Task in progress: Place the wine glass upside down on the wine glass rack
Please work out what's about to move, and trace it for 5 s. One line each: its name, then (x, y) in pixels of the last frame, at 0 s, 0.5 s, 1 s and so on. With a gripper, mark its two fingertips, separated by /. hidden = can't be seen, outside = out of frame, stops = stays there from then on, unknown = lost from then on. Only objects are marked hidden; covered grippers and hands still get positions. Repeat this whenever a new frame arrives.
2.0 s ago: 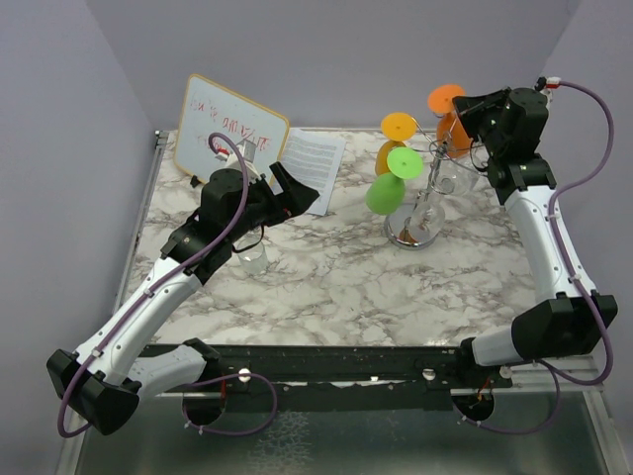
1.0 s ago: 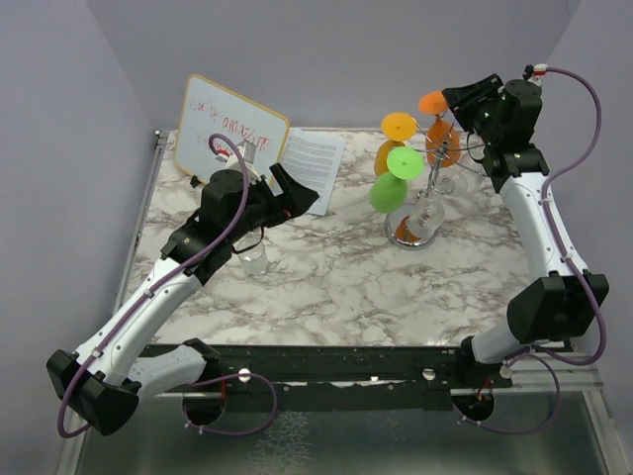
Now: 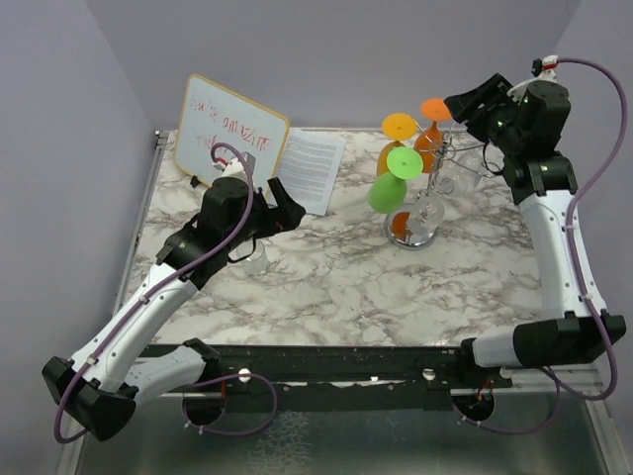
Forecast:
clear ribbed wine glass: (252, 253) (252, 253) (257, 253) (266, 252) (303, 224) (323, 163) (335, 120) (324, 100) (327, 100) (325, 103) (327, 107)
robot's left gripper: (273, 216)/(303, 209) (257, 238)/(273, 236) (265, 250)/(268, 250) (277, 252)/(277, 252) (305, 216)/(305, 216) (314, 161)/(314, 161) (330, 115)/(330, 115) (297, 104)/(297, 104) (292, 109)/(292, 109) (288, 114)/(288, 114) (300, 121)/(273, 117)
robot's right gripper: (448, 99)/(462, 110) (476, 141)/(493, 149) (479, 164)/(497, 173) (467, 168)/(492, 182) (455, 184)/(472, 198) (460, 167)/(468, 177) (422, 139)/(424, 143) (322, 125)/(332, 123) (303, 117)/(309, 106) (297, 130)/(302, 111) (301, 125)/(310, 106)

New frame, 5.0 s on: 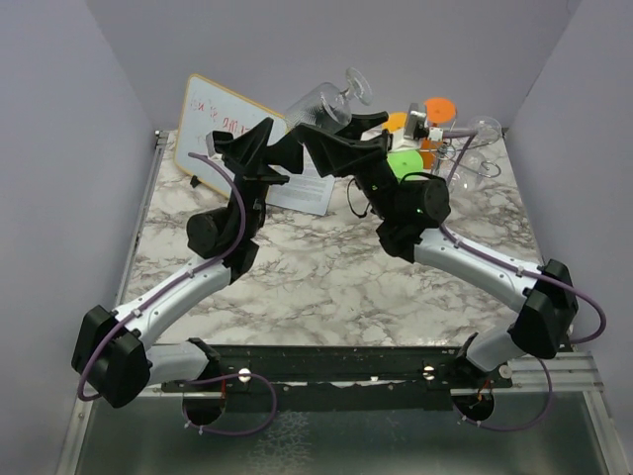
clear ribbed wine glass: (327, 107) (351, 118) (351, 143) (347, 162) (347, 168) (341, 170) (334, 170) (330, 174) (329, 185) (329, 201) (333, 205)
robot's left gripper: (300, 121)/(272, 117) (293, 138)/(268, 132) (279, 117)/(286, 121) (331, 139)/(343, 140) (328, 143)/(343, 144) (317, 151)/(338, 156) (332, 163)/(342, 164) (333, 170)/(333, 170) (335, 176)/(335, 176) (331, 186)/(331, 186) (328, 189)/(328, 189)
robot's right gripper: (301, 124)/(311, 106) (331, 121)/(349, 103) (323, 166)/(345, 144) (315, 173)/(339, 146) (310, 177)/(334, 149) (306, 178)/(330, 150) (302, 179)/(325, 153) (301, 184)/(324, 158) (307, 197)/(329, 172) (317, 214)/(340, 185) (315, 218)/(341, 183)

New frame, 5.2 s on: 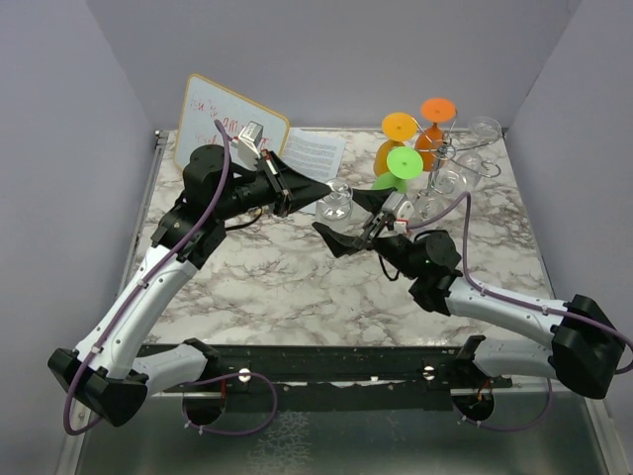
clear ribbed wine glass: (335, 203) (339, 205) (338, 204) (348, 206) (381, 214) (426, 220) (455, 221) (475, 219) (478, 217) (495, 204) (503, 196)
robot's left gripper: (329, 187)/(329, 187) (332, 187)/(332, 187) (330, 187)/(330, 187) (328, 188)/(329, 183) (323, 196)/(330, 175) (300, 193)/(319, 180) (296, 199)/(318, 186) (293, 196)/(316, 185) (292, 191)/(316, 183) stops
robot's right gripper: (314, 222)/(340, 189) (312, 219)/(332, 193) (318, 222)/(340, 195) (326, 223)/(345, 199) (352, 231)/(373, 208) (397, 233)/(422, 216) (428, 227)/(457, 221) (452, 222)/(483, 225) (454, 222)/(487, 226) (470, 210)/(502, 220) (480, 200)/(510, 212)

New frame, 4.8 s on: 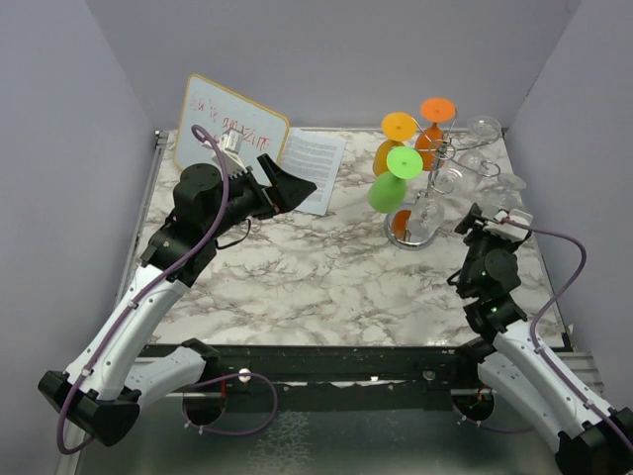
clear ribbed wine glass: (502, 199) (500, 190) (489, 182) (474, 181) (477, 184) stops
robot's left gripper: (289, 191)/(314, 185) (288, 191)/(313, 185) (287, 191)/(312, 185) (287, 191)/(312, 185) (287, 193)/(312, 187) (287, 193)/(313, 187) (288, 193)/(313, 187) (288, 193)/(313, 187) (288, 193)/(313, 188) (281, 199)/(311, 197) (240, 177)/(278, 182)
robot's right gripper: (477, 204)/(507, 215) (476, 194)/(505, 203) (463, 189)/(491, 194) (450, 190)/(479, 191) (454, 191)/(484, 191) (459, 195)/(488, 197) (458, 195)/(485, 199) (454, 197)/(489, 204) (464, 201)/(500, 212) (489, 215)/(523, 236) (542, 202)/(585, 229)

